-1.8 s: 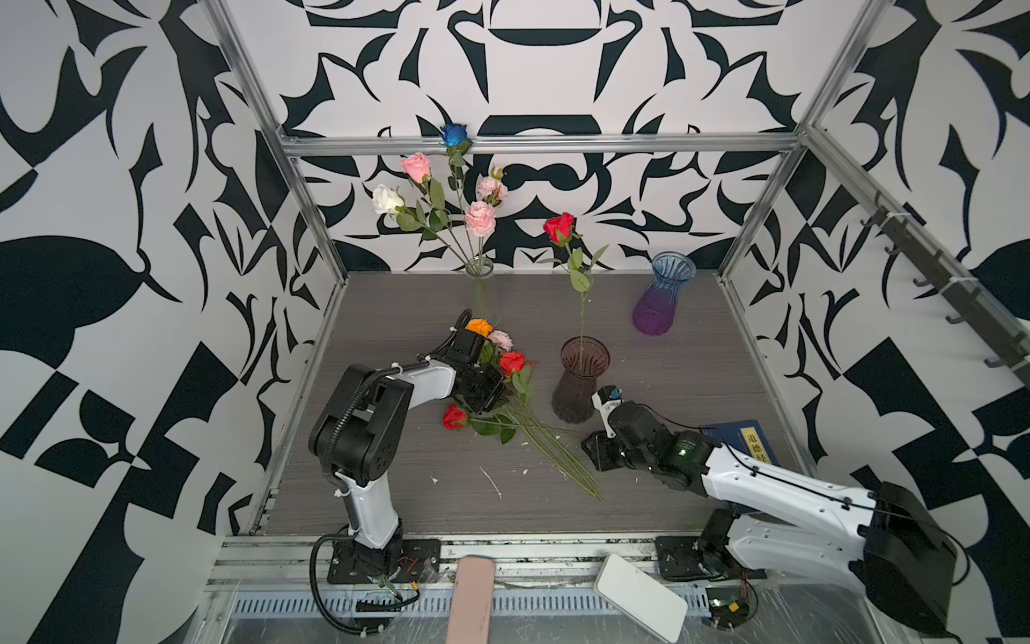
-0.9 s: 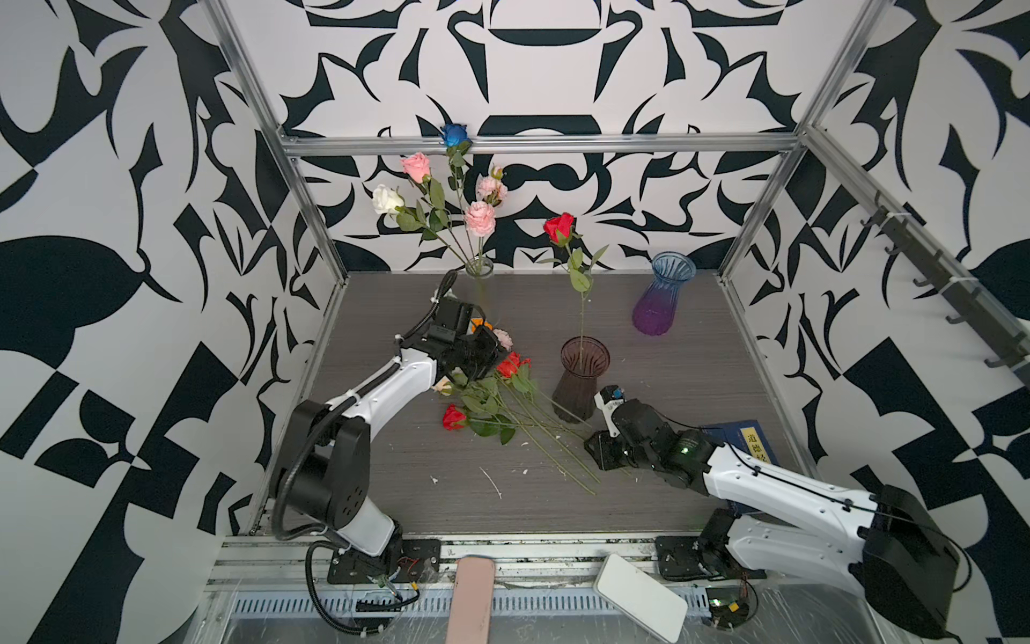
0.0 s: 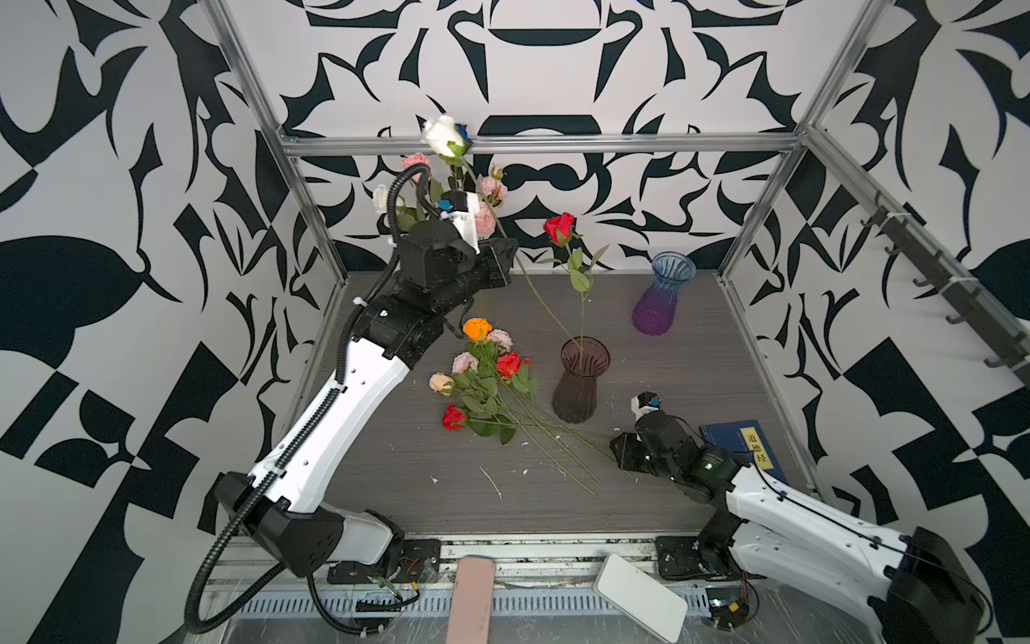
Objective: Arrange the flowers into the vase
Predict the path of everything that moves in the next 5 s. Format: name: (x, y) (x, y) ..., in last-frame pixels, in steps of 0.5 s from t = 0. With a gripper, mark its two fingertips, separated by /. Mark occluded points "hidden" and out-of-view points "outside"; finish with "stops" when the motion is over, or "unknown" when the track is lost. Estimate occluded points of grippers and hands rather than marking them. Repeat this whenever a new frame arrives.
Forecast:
white rose: (496, 222) (542, 241) (555, 258) (557, 274) (545, 292) (555, 300) stops
robot's left gripper: (517, 245)/(518, 245) (552, 269)/(554, 269) (568, 285)/(570, 285) (573, 303)/(574, 303) (564, 319)/(565, 319) (559, 320)/(584, 312) (516, 331)/(539, 323) (482, 378)/(496, 365) (504, 387)/(512, 378) (505, 381)/(511, 376) (504, 390)/(510, 386)

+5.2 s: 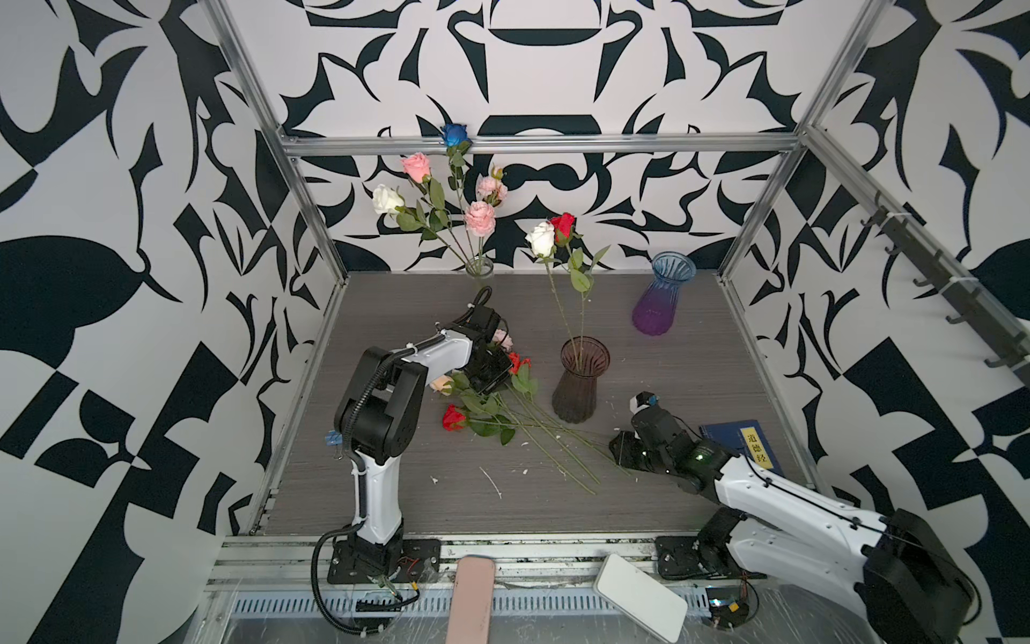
orange rose: (521, 391) (515, 384) (494, 336) (515, 237) (562, 190) (596, 236) (625, 272) (645, 315) (646, 311) (642, 311) (623, 302)
robot's left gripper: (507, 387)/(510, 384) (502, 374)/(503, 374) (473, 342)/(474, 342) (519, 245)/(521, 246) (568, 215)/(570, 216) (591, 260)/(592, 261) (607, 282)/(608, 283) (583, 286)/(608, 314) (565, 290)/(589, 311) (516, 279)/(537, 285) (496, 269)/(516, 271)
robot's right gripper: (611, 445)/(620, 447) (610, 445)/(620, 447) (592, 444)/(601, 446) (596, 440)/(605, 441) (611, 446)/(620, 447) (617, 450)/(626, 451) (618, 449)/(627, 451) (619, 450)/(628, 452) (616, 451)/(625, 453) (653, 334)/(658, 335) (622, 283)/(623, 283)

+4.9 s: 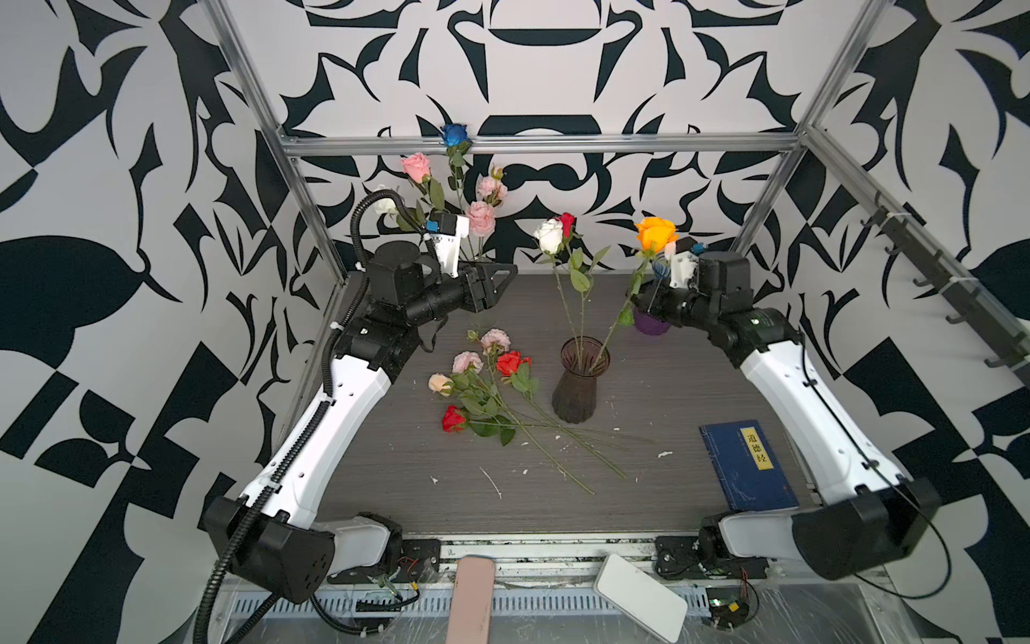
orange rose: (623, 301) (624, 304) (641, 309) (636, 307) (603, 292) (631, 302) stops
robot's left gripper: (498, 267)/(517, 270) (488, 266)/(508, 270) (489, 276)/(509, 279) (489, 279)/(508, 280) (489, 277)/(509, 279) (489, 277)/(509, 278) (482, 315)/(498, 307) (473, 351)/(487, 335) stops
robot's right gripper: (628, 292)/(630, 293) (624, 282)/(624, 282) (651, 314)/(653, 315) (629, 326)/(632, 329) (604, 293)/(607, 295) (634, 309)/(639, 311) (635, 351)/(640, 353) (586, 437)/(602, 437) (591, 469)/(606, 468) (596, 468)/(612, 467) (601, 469)/(616, 469)

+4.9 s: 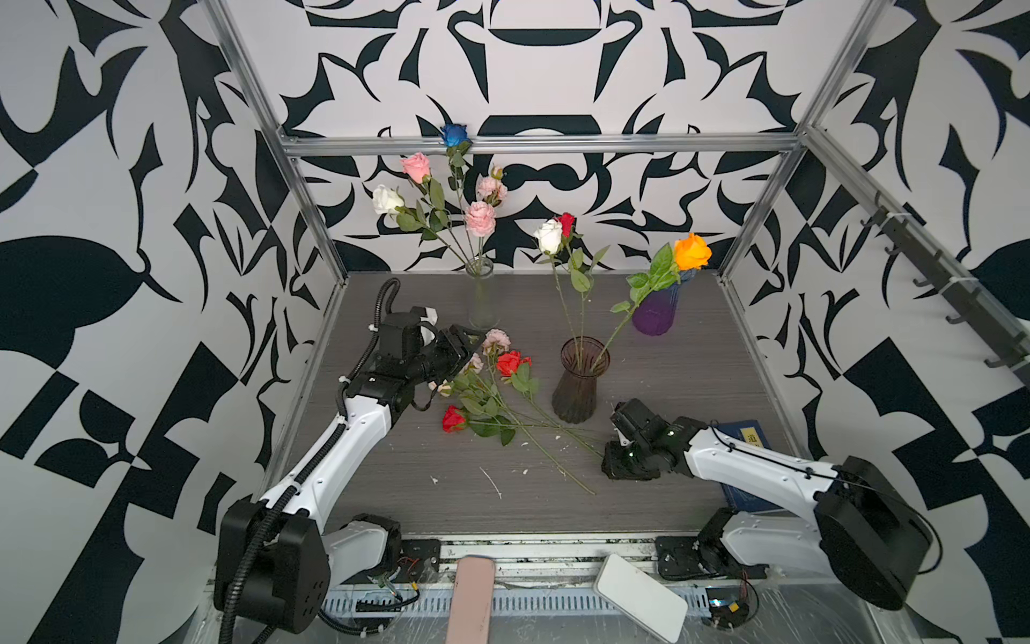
bright red rose: (552, 409) (552, 407) (558, 395) (542, 373) (531, 369) (524, 364) (525, 359) (534, 262) (575, 261) (615, 259) (614, 282)
robot's left gripper: (471, 353)/(485, 336) (472, 351)/(485, 334) (476, 352)/(486, 336) (488, 357)/(496, 340) (502, 362)/(509, 345) (513, 360)/(516, 353) (515, 347)/(515, 346) (556, 254)/(557, 254) (624, 275)/(625, 276) (616, 274)/(617, 275) (618, 310)/(620, 311)
robot's right gripper: (603, 469)/(620, 469) (598, 472)/(606, 471) (589, 460)/(590, 460) (569, 450)/(569, 449) (554, 439)/(554, 439) (549, 439)/(550, 439) (557, 433)/(573, 426) (615, 459)/(637, 455) stops

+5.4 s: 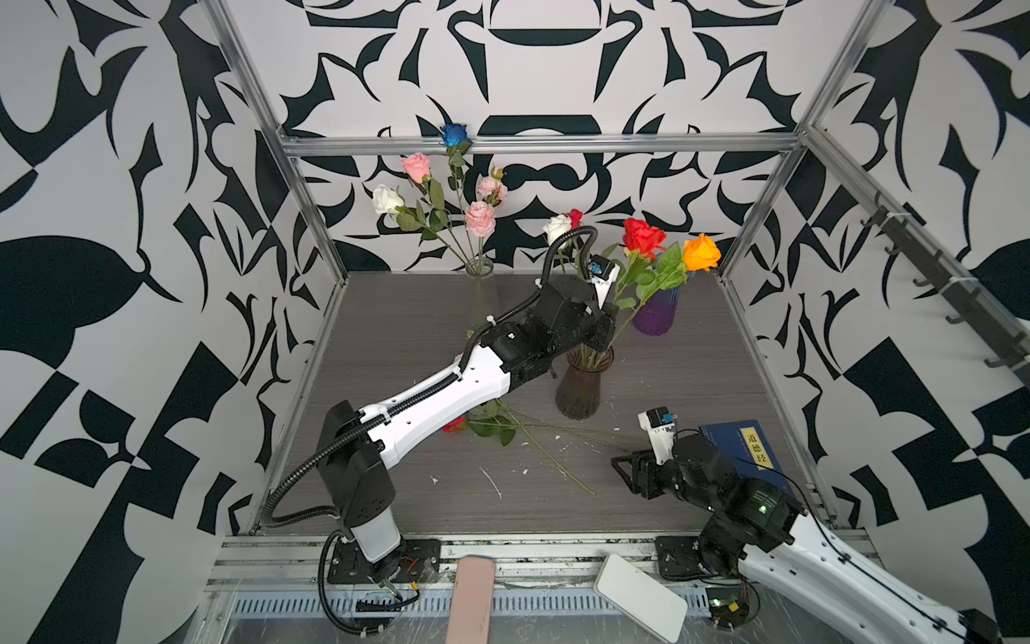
white rose: (570, 299) (570, 298) (570, 299) (571, 299) (572, 298) (573, 298) (569, 279) (569, 253) (572, 223) (568, 225) (568, 240)
orange rose: (645, 299) (647, 303) (644, 299) (643, 298) (643, 297) (642, 296) (633, 274) (624, 246) (624, 219) stops
bright red rose: (613, 299) (600, 322) (600, 322) (600, 321) (600, 320) (600, 319) (597, 299) (594, 273) (595, 243) (601, 246) (598, 251)
crimson rose: (586, 290) (581, 290) (583, 290) (583, 289) (584, 289) (584, 288) (581, 273) (576, 251) (575, 226) (584, 224) (576, 234)
brown glass vase: (584, 375) (584, 375) (584, 375) (584, 375) (584, 375) (584, 375) (583, 358) (581, 330) (582, 298) (584, 297) (592, 302)
robot's left gripper: (612, 307)/(619, 311) (591, 312)/(616, 326) (550, 354)/(590, 380) (561, 379)/(593, 410) (572, 353)/(606, 380) (581, 352)/(604, 371) (583, 340)/(605, 357) (576, 301)/(596, 315) (581, 267)/(598, 280) (581, 274)/(599, 289) (580, 295)/(606, 317)
robot's right gripper: (612, 463)/(631, 457) (611, 463)/(630, 457) (612, 464)/(630, 459) (612, 468)/(630, 463) (609, 471)/(628, 465) (607, 475)/(625, 468) (607, 475)/(625, 468) (620, 464)/(641, 460) (637, 450)/(659, 452) stops

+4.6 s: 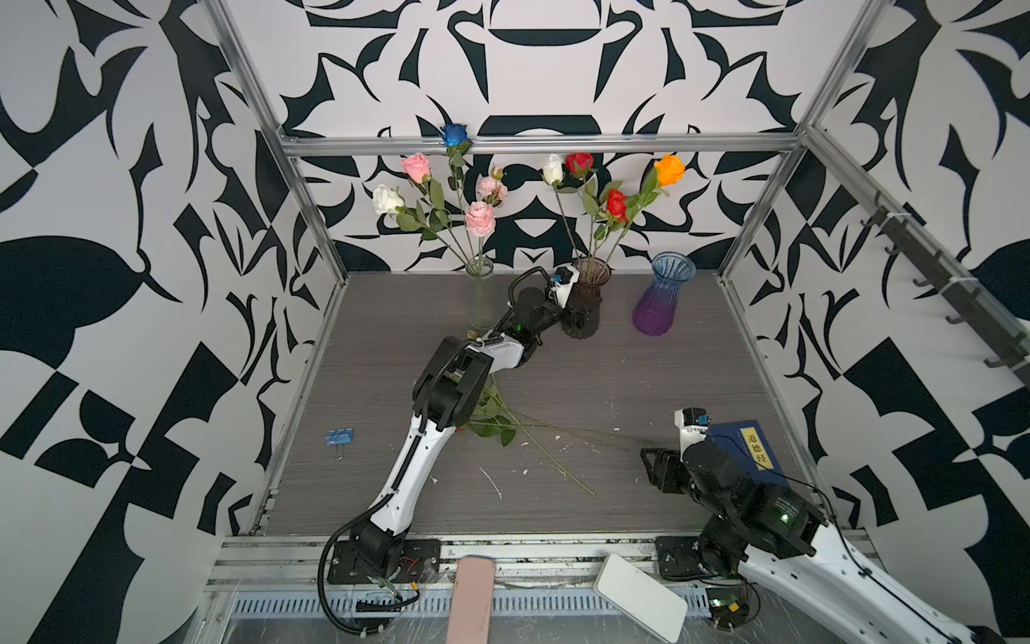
blue and purple glass vase: (660, 295) (660, 295) (660, 295) (660, 295) (660, 295) (660, 295) (659, 295) (669, 320) (612, 372) (571, 379) (539, 374)
robot's left gripper: (580, 280)/(602, 298) (576, 296)/(603, 317) (540, 305)/(574, 324) (503, 349)/(539, 363) (449, 395)/(487, 390) (429, 421)/(465, 405) (433, 408)/(470, 393) (431, 401)/(467, 386) (443, 401)/(478, 388) (443, 388)/(476, 374) (437, 396)/(470, 381)
robot's right gripper: (641, 453)/(664, 455) (639, 453)/(664, 454) (634, 432)/(665, 437) (664, 342)/(686, 361) (691, 254)/(708, 271) (690, 262)/(708, 277) (680, 263)/(689, 271) (690, 291)/(692, 293) (648, 351)/(651, 353) (551, 358)/(554, 360) (554, 353)/(557, 354)

